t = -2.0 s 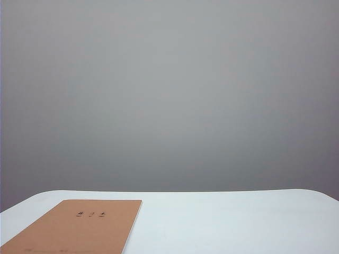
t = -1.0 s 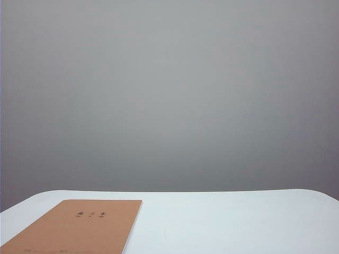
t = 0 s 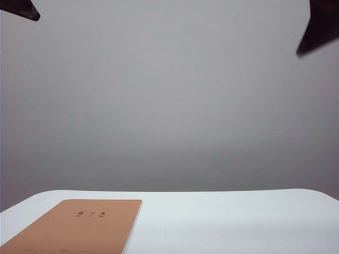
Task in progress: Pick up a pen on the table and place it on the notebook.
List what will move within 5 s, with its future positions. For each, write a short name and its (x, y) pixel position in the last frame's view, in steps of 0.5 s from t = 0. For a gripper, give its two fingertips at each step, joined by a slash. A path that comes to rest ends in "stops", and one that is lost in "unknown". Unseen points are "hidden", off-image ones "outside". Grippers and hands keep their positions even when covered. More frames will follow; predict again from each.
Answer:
blue pen: hidden hidden hidden hidden hidden hidden hidden (251, 141) (183, 139) (97, 165) (86, 213)
robot's left gripper: (40, 21)/(40, 21) (43, 23)/(43, 23) (45, 21)/(45, 21) (46, 22)/(46, 22) (46, 26)/(46, 26) (46, 26)/(46, 26) (47, 27)/(47, 27) (51, 39)/(51, 39) (36, 51)/(36, 51) (9, 48)/(9, 48) (9, 48)/(9, 48)
robot's right gripper: (297, 56)/(297, 56) outside outside outside outside outside outside (314, 211)/(313, 209) (163, 118)/(165, 117) (89, 172)/(91, 171) (77, 219)/(79, 218)

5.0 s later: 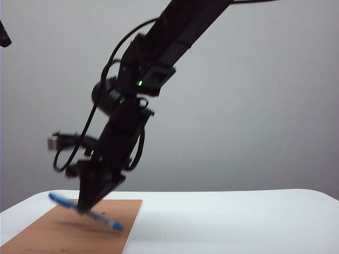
blue pen: (86, 212) (84, 228) stops
robot's left gripper: (9, 48)/(9, 48) (9, 48)/(9, 48) (12, 41)/(12, 41) outside outside outside outside outside outside outside outside
robot's right gripper: (78, 213)/(81, 212) (55, 221)/(86, 207) (99, 103)/(116, 106) outside outside outside outside outside outside outside outside

